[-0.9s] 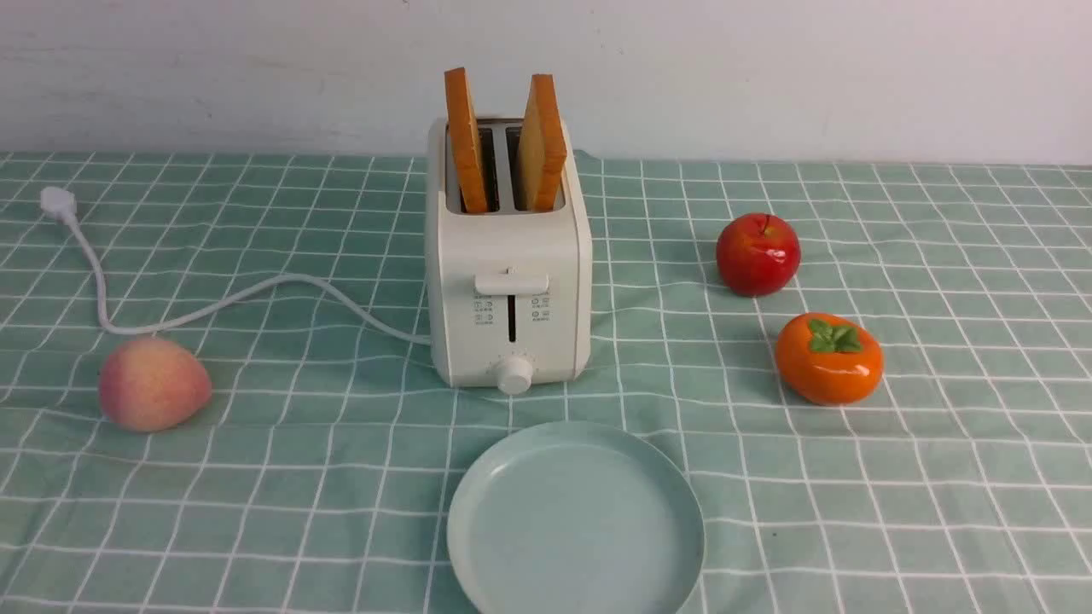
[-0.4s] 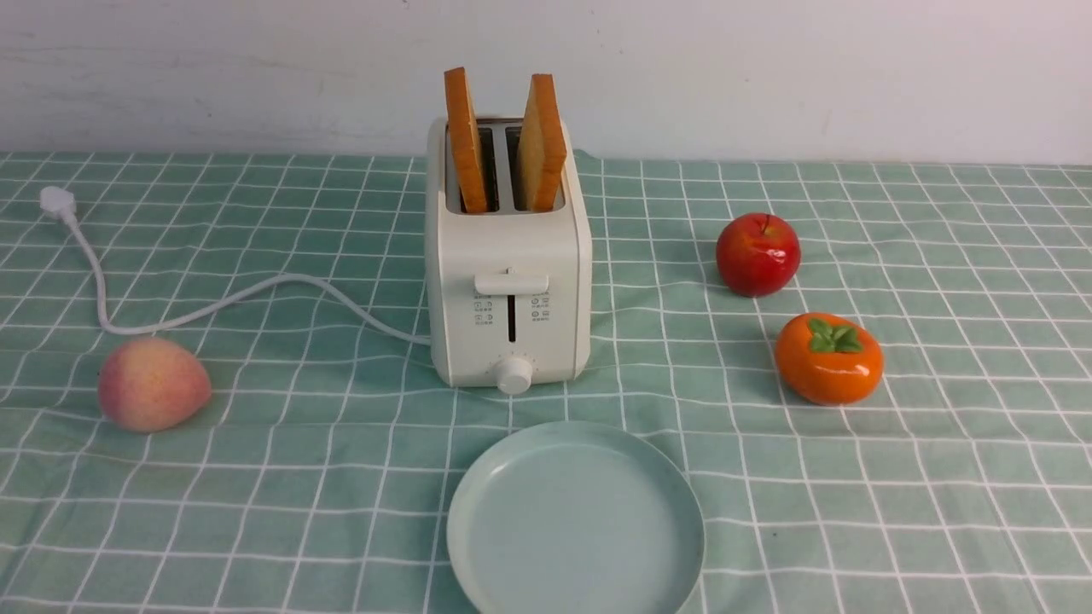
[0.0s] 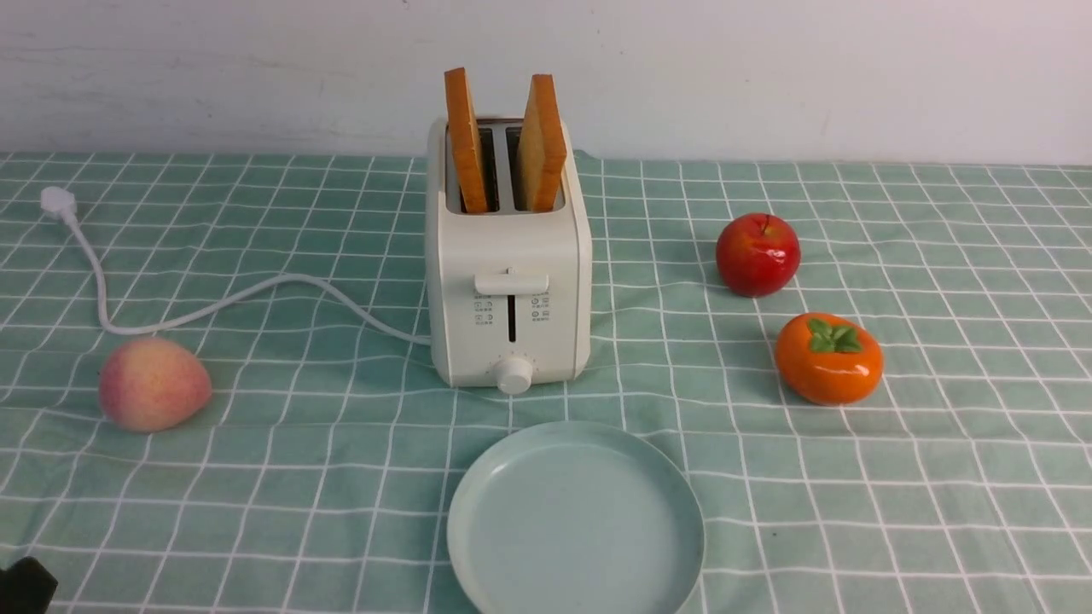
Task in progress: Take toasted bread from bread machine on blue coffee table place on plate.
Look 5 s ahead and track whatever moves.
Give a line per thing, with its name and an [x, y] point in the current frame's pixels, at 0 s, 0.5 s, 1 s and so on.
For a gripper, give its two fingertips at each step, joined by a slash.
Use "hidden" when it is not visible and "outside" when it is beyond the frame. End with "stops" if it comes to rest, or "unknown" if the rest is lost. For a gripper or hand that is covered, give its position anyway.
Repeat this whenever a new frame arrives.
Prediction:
toasted bread slice: [543, 153] [543, 153] [543, 153] [543, 153] [543, 153] [567, 229] [599, 323] [630, 418] [552, 516] [558, 529] [561, 530]
robot's left gripper: outside/[34, 583] outside outside [131, 524]/[179, 514] [313, 562]/[345, 567] [315, 575]/[347, 581] [331, 569]/[362, 572] [371, 462]/[400, 454] [369, 436]/[399, 427] [326, 202]/[388, 160] [396, 139]/[481, 119]
robot's right gripper: outside outside outside [918, 294]/[953, 301] [559, 114]/[606, 119] [532, 173]/[546, 174] [569, 62]/[581, 62] [660, 382]/[672, 380] [568, 518]/[596, 526] [662, 404]/[731, 392] [769, 381]/[819, 351]

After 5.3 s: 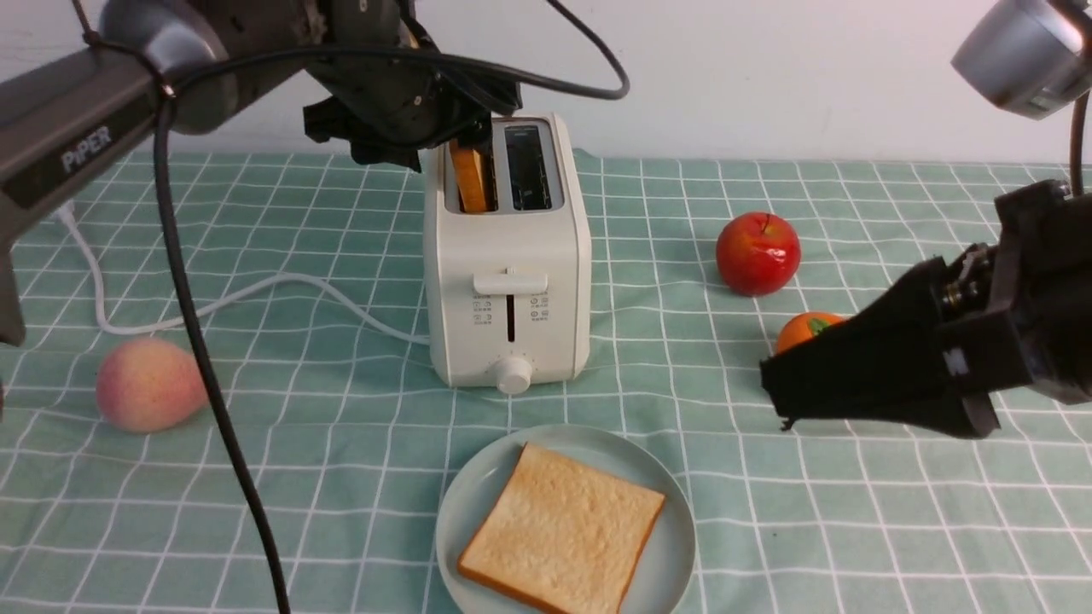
toasted bread slice: [466, 148] [411, 66] [523, 345] [569, 487] [546, 501] stops
robot's left gripper: [423, 152]/[486, 140] [383, 23]/[399, 21] [527, 416]/[541, 413] [466, 475]/[524, 464] [324, 413]/[376, 394] outside outside [42, 612]/[42, 612] outside outside outside
robot's right gripper: [772, 388]/[822, 357] [789, 400]/[840, 364] [793, 389]/[845, 352] [798, 406]/[849, 369] [988, 457]/[988, 457] [1024, 565]/[1025, 564] [1023, 573]/[1025, 573] stops

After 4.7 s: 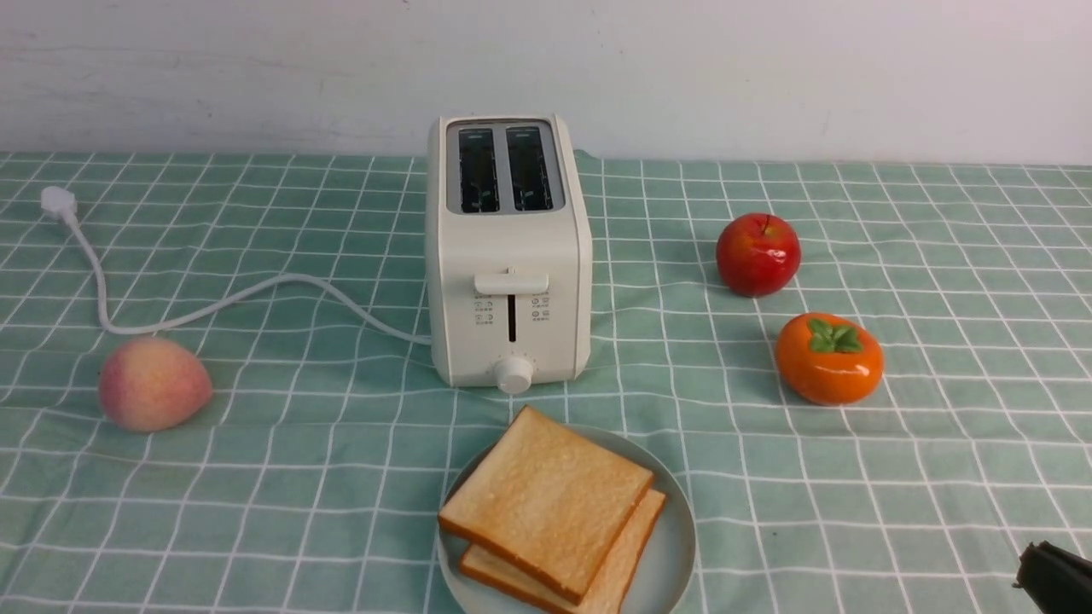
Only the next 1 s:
robot's right gripper: [1022, 574]/[1028, 572] [1087, 549]/outside outside

